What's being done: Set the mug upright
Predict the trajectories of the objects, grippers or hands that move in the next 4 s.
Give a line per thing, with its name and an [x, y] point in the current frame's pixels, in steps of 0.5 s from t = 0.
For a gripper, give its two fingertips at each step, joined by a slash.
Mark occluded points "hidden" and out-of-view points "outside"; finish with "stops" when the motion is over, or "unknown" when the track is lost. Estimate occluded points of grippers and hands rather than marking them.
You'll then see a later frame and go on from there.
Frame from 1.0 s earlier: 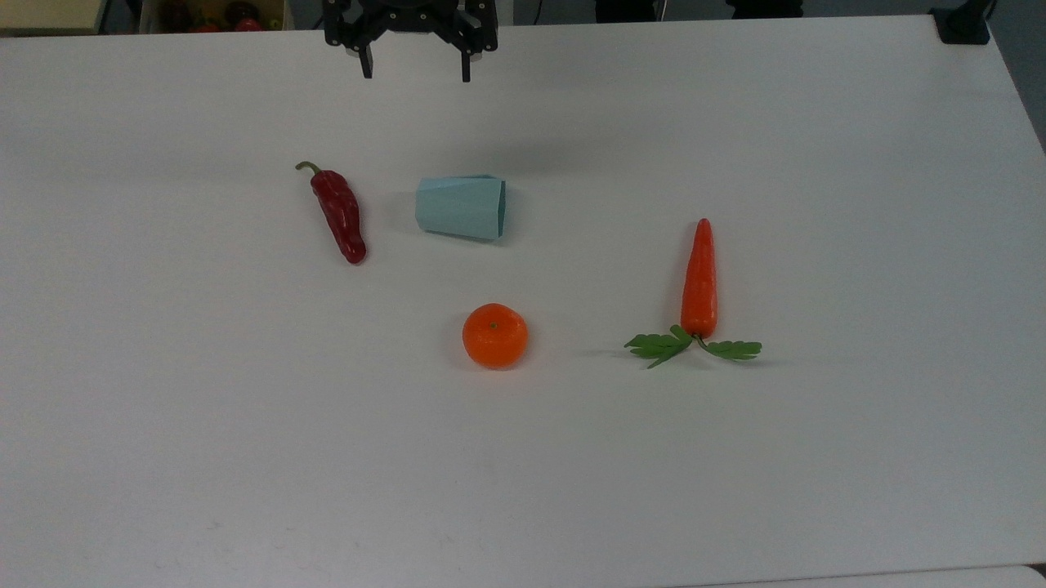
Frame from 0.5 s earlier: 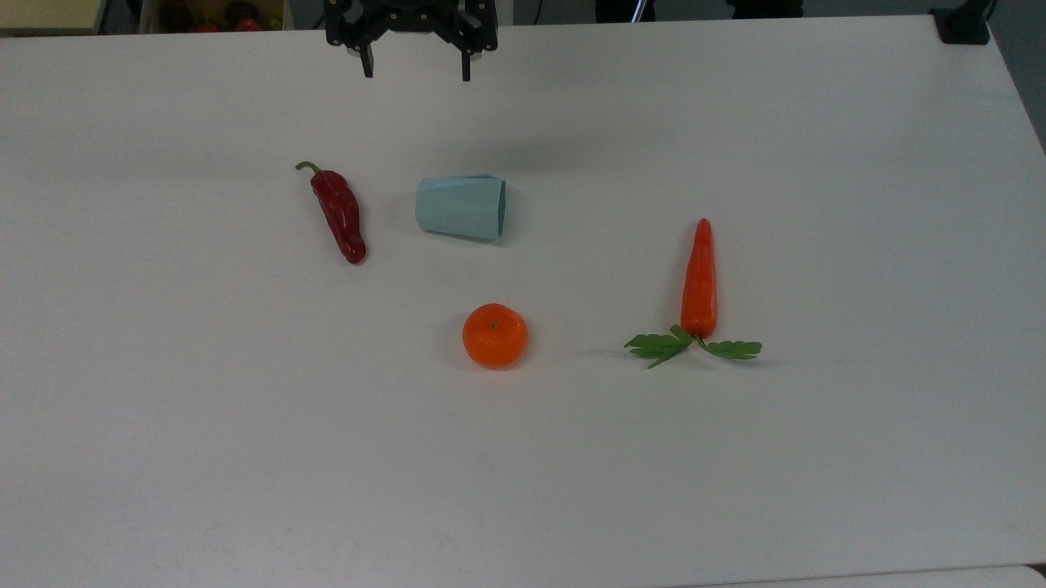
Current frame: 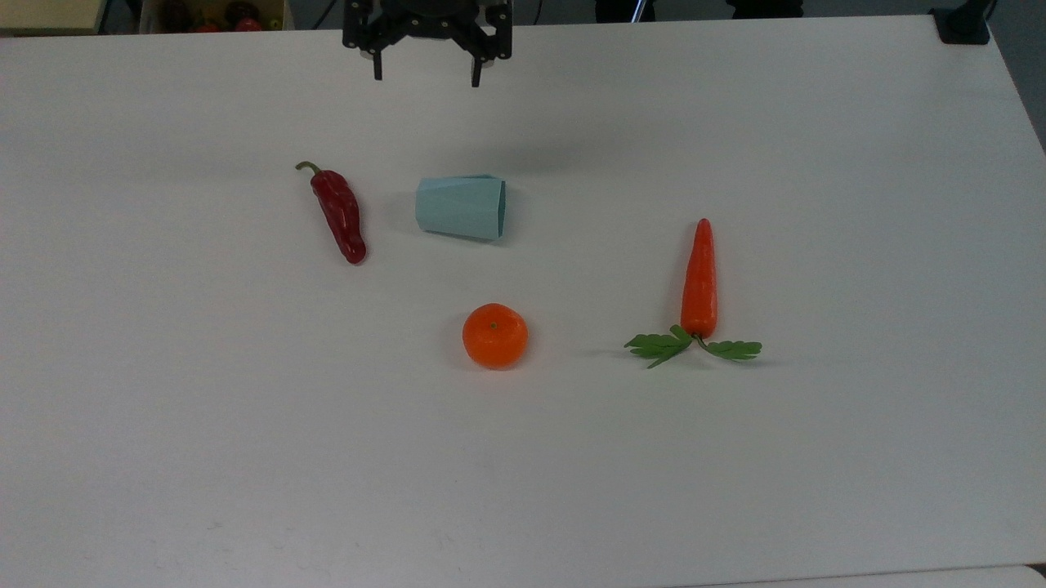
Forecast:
light blue faceted mug: [461, 207] [461, 207] [461, 207] [461, 209] [462, 203] [449, 179] [528, 219] [528, 236] [523, 230]
gripper: [381, 73]/[468, 79] [456, 107]/[531, 117] [472, 160]/[531, 176] [447, 186]/[489, 206] [437, 189]/[450, 197] [412, 165]/[415, 167] [491, 221]/[495, 221] [491, 233]/[502, 231] [447, 205]/[502, 199]

